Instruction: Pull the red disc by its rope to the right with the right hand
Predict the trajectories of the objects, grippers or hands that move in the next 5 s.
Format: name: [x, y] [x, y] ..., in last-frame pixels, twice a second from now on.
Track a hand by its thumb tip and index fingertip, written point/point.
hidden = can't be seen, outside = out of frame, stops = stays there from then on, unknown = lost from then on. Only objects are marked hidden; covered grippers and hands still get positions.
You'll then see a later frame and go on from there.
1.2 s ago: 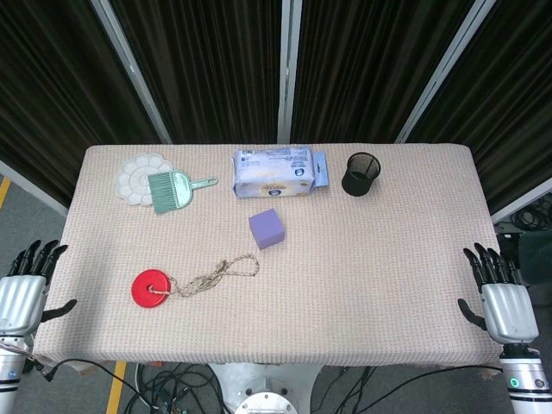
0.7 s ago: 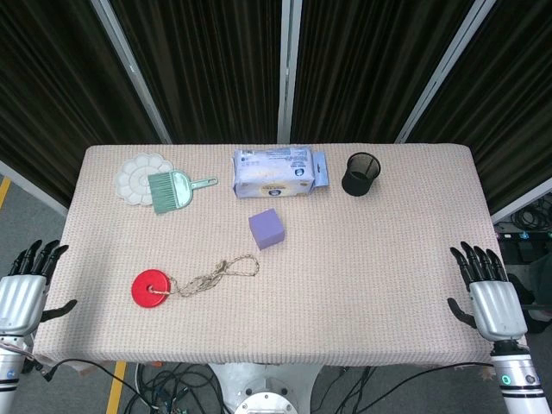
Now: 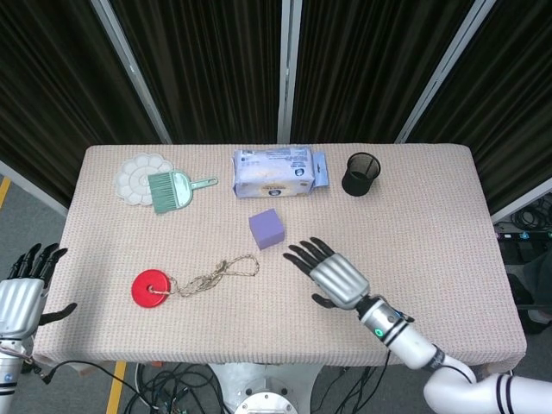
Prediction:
red disc: [151, 288] [151, 288] [151, 288] [151, 288] [151, 288] [151, 288] [151, 288] [152, 288] [155, 287] [188, 279] [258, 269]
beige braided rope: [210, 278] [210, 278] [210, 278] [210, 278] [210, 278] [210, 278] [211, 278] [212, 277] [216, 273] [245, 265] [314, 262]
left robot hand: [77, 304]/[67, 249] [68, 308]/[57, 252] [62, 310]/[49, 255] [57, 312]/[44, 256] [53, 315]/[40, 260] [53, 315]/[40, 260] [54, 316]/[41, 261] [54, 315]/[41, 260] [54, 314]/[41, 259] [60, 311]/[47, 256] [70, 306]/[59, 251]
right robot hand: [313, 296]/[284, 255] [254, 288]/[223, 253] [239, 286]/[208, 253] [222, 292]/[192, 260] [218, 286]/[198, 267] [220, 282]/[210, 274] [222, 280]/[215, 276] [224, 277]/[219, 274] [229, 268]/[225, 265] [260, 261]/[255, 260] [331, 259]/[327, 257]

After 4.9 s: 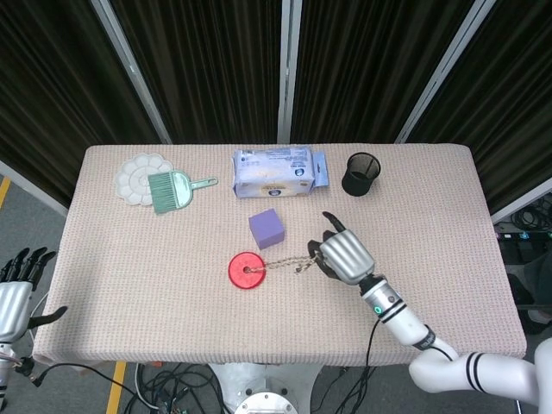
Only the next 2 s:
red disc: [247, 270] [302, 267] [342, 266] [356, 266] [356, 266]
beige braided rope: [301, 262] [367, 260] [406, 257] [410, 257] [394, 266]
left robot hand: [67, 307]/[56, 252] [78, 304]/[69, 249] stops
right robot hand: [317, 260]/[313, 257] [386, 258]/[382, 255] [429, 256]/[425, 253] [428, 256]/[425, 249] [398, 264]/[394, 244]

